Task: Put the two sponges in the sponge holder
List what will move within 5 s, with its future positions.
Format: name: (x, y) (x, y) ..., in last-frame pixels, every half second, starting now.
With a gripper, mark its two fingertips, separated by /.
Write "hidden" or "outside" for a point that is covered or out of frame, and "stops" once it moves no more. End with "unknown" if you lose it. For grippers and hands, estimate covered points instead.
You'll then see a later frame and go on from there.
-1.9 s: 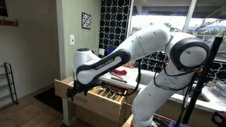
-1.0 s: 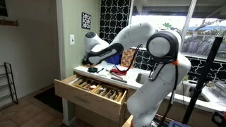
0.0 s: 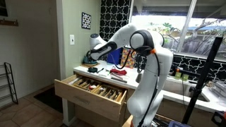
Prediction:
white sponge: (103, 74) (103, 74) (103, 74) (103, 74) (103, 74) (103, 74) (103, 73) (102, 72) (105, 69) (110, 66) (111, 66)
gripper: (98, 60)/(91, 63) (101, 64)/(94, 66) (104, 67)/(98, 69) (104, 68)/(98, 69) (108, 69)/(103, 70) (108, 72)/(104, 72) (106, 73)/(104, 73) (105, 71)/(105, 71) (105, 65)/(105, 65) (112, 65)/(111, 65) (112, 65)/(112, 65)

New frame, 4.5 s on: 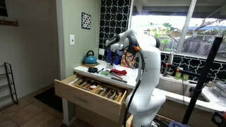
white sponge: (110, 66) (112, 66) (113, 66) (115, 66) (116, 69) (117, 71) (116, 73) (116, 75) stops
gripper: (112, 65)/(112, 65) (112, 65)/(112, 65) (115, 63)/(115, 64) (117, 65)/(117, 66) (118, 68)/(118, 68) (119, 70)/(118, 70) (118, 71)/(118, 72) (118, 74)/(118, 74) stops

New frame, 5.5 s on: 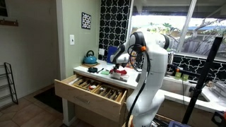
green sponge: (105, 73) (105, 73) (105, 73) (105, 73) (105, 73) (105, 73) (105, 73) (104, 72) (104, 72) (104, 71) (107, 66)
gripper: (118, 69)/(115, 72) (115, 62)/(111, 66) (110, 63)/(106, 66) (110, 63)/(106, 66) (112, 67)/(107, 69) (112, 71)/(107, 71) (110, 72)/(105, 71) (108, 73)/(105, 73) (108, 72)/(106, 72) (108, 69)/(107, 69) (110, 63)/(110, 63)

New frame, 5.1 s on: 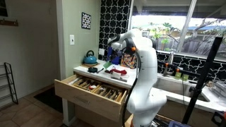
green sponge: (107, 65) (114, 67) (118, 71) (120, 73) (120, 74) stops
gripper: (111, 62)/(110, 62) (116, 62)/(116, 62) (119, 66)/(119, 67) (120, 69)/(120, 69) (121, 69)/(121, 70) (121, 70)/(121, 70) (119, 70)/(119, 71) (117, 71)/(117, 71) (117, 70)/(118, 71) (116, 69)/(118, 71) (115, 67)/(117, 70)

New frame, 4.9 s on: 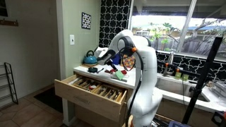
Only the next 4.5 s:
gripper: (115, 67)/(118, 70) (118, 67)/(118, 70) (120, 68)/(119, 71) (120, 70)/(118, 72) (121, 72)/(120, 73) (120, 74)/(120, 74) (121, 73)/(121, 73) (120, 70)/(119, 72) (119, 66)/(116, 68) (120, 60)/(115, 62)

